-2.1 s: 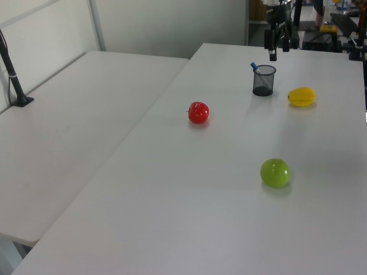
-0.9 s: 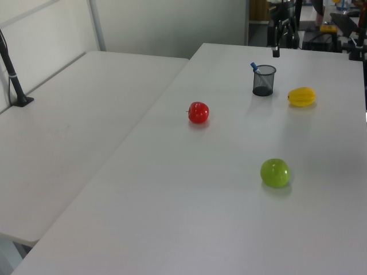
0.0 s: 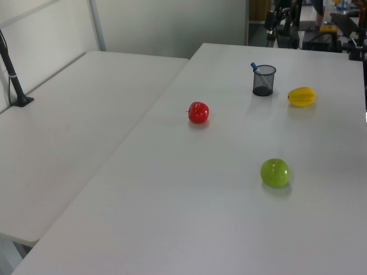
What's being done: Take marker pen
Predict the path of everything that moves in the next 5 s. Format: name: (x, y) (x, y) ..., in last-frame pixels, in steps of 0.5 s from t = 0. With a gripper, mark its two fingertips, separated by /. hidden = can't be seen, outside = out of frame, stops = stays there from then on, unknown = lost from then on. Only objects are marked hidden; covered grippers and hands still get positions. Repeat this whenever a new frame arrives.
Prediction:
gripper: (285, 33)/(270, 40) (277, 35)/(261, 41) (271, 43)/(256, 50) (271, 44)/(257, 51) (270, 52)/(257, 60) (263, 58)/(250, 67) (256, 61)/(248, 67) (256, 61)/(247, 66) (257, 63)/(251, 68) (255, 65)/(253, 67) (255, 62)/(253, 64)

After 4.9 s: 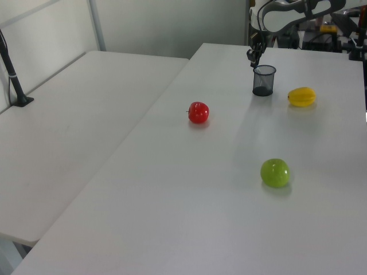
blue and white marker pen: (262, 76) (265, 64) (272, 53) (281, 57) (292, 67) (296, 79) (293, 99) (275, 123) (258, 133) stops
gripper: (255, 65)/(253, 67) (259, 50)/(257, 52) (265, 36)/(263, 37) (272, 42)/(269, 44) (279, 54)/(278, 56) (280, 67)/(279, 68) (278, 89)/(277, 91) (272, 106)/(271, 108) (266, 110)/(265, 113) (265, 97)/(261, 103) (272, 67)/(266, 73)

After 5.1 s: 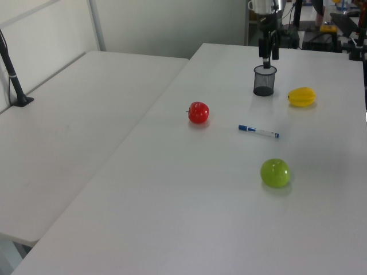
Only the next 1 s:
gripper: (275, 60)/(267, 68) (287, 44)/(277, 52) (299, 31)/(289, 38)

